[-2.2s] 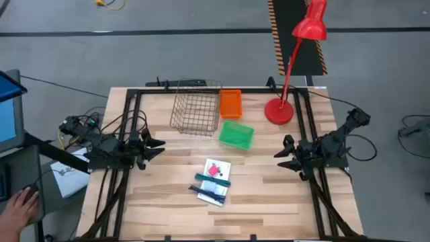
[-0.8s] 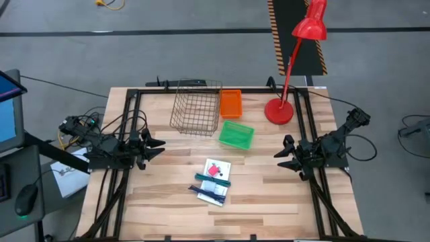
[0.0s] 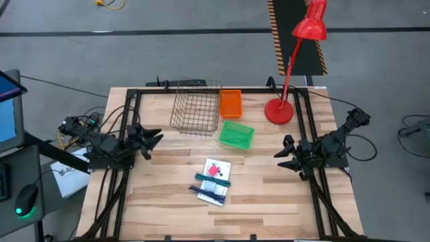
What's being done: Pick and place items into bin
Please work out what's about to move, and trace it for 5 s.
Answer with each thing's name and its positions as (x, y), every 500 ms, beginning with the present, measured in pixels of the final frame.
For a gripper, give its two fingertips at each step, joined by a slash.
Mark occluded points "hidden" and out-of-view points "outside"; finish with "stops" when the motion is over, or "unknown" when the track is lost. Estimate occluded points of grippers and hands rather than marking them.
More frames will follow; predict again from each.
robot's left gripper: (162, 130)/(163, 135) (162, 130)/(163, 133) (162, 131)/(163, 133) (165, 140)/(165, 143) (165, 141)/(165, 145) stops
robot's right gripper: (277, 165)/(273, 157) (277, 165)/(273, 157) (286, 139)/(282, 134) (254, 141)/(256, 133) (223, 158)/(222, 151) (215, 162)/(213, 156) (219, 172)/(213, 162) (214, 174)/(207, 164) (216, 174)/(209, 165) stops

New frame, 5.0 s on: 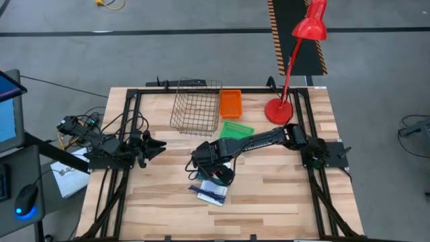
robot's right gripper: (215, 171)/(208, 163) (215, 172)/(208, 163) (214, 173)/(207, 164) (214, 174)/(209, 168) (216, 175)/(212, 170) (209, 167)/(206, 161) (195, 146)/(193, 139) (194, 113)/(195, 106) (194, 110)/(195, 102) (194, 113)/(196, 103) (204, 141)/(201, 132)

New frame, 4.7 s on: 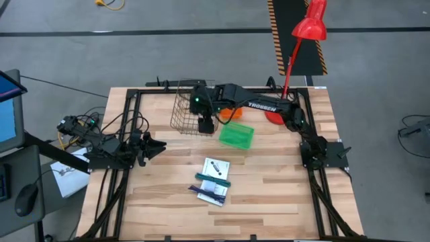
robot's right gripper: (198, 121)/(199, 112) (205, 155)/(200, 146) (212, 175)/(205, 168) (212, 180)/(206, 173) (211, 186)/(210, 176) (210, 185)/(210, 174) (214, 185)/(213, 175) (203, 184)/(205, 173) (203, 185)/(207, 174) (205, 188)/(208, 178) (206, 191)/(209, 180)

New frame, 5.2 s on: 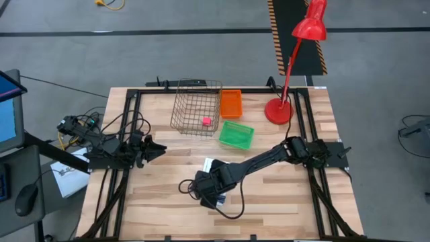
robot's right gripper: (206, 191)/(210, 180) (210, 191)/(213, 180) (209, 189)/(212, 178) (210, 189)/(211, 183) (207, 187)/(207, 187) (207, 192)/(208, 184) (208, 190)/(211, 178) (208, 189)/(211, 178) (208, 192)/(210, 184) (194, 165)/(197, 156) (192, 118)/(197, 112)

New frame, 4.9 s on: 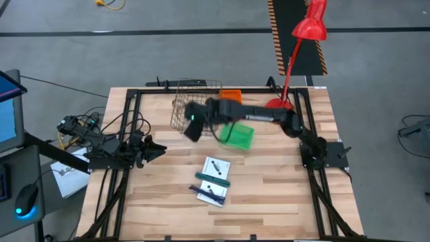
light blue cube: hidden (199, 101) (194, 110) stops
robot's left gripper: (167, 148)/(165, 152) (167, 147)/(165, 151) (167, 148)/(165, 152) (163, 155)/(160, 160) (172, 167)/(170, 174) (185, 187)/(183, 194) (196, 190)/(194, 197) (198, 186)/(196, 193) stops
robot's right gripper: (192, 124)/(197, 117) (195, 108)/(200, 100) (194, 112)/(198, 105) (204, 121)/(208, 116) (240, 143)/(246, 137) (247, 143)/(252, 137) (250, 147)/(254, 138) (250, 149)/(254, 139) (252, 154)/(255, 144) stops

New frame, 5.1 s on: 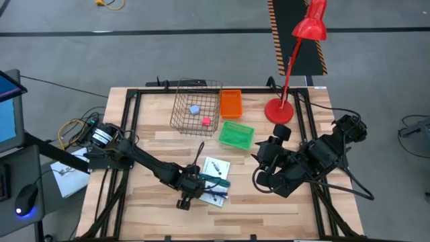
navy blue cord bundle: (210, 192) (212, 180) (215, 151) (216, 144) (217, 143) (220, 140) (234, 122) (252, 95) (245, 97) (239, 106) (238, 111)
robot's left gripper: (196, 191)/(196, 193) (197, 178)/(196, 178) (196, 150)/(196, 150) (198, 142)/(198, 143) (198, 142)/(198, 142) (198, 141)/(198, 142) (189, 130)/(189, 131) (168, 103)/(169, 105) (159, 87)/(160, 88) stops
robot's right gripper: (252, 154)/(255, 145) (251, 151)/(254, 143) (241, 161)/(242, 152) (226, 159)/(227, 141) (225, 140)/(226, 130) (231, 141)/(231, 140) (244, 124)/(245, 122) (255, 89)/(256, 88) (249, 104)/(250, 104) (245, 110)/(246, 110) (240, 109)/(244, 107)

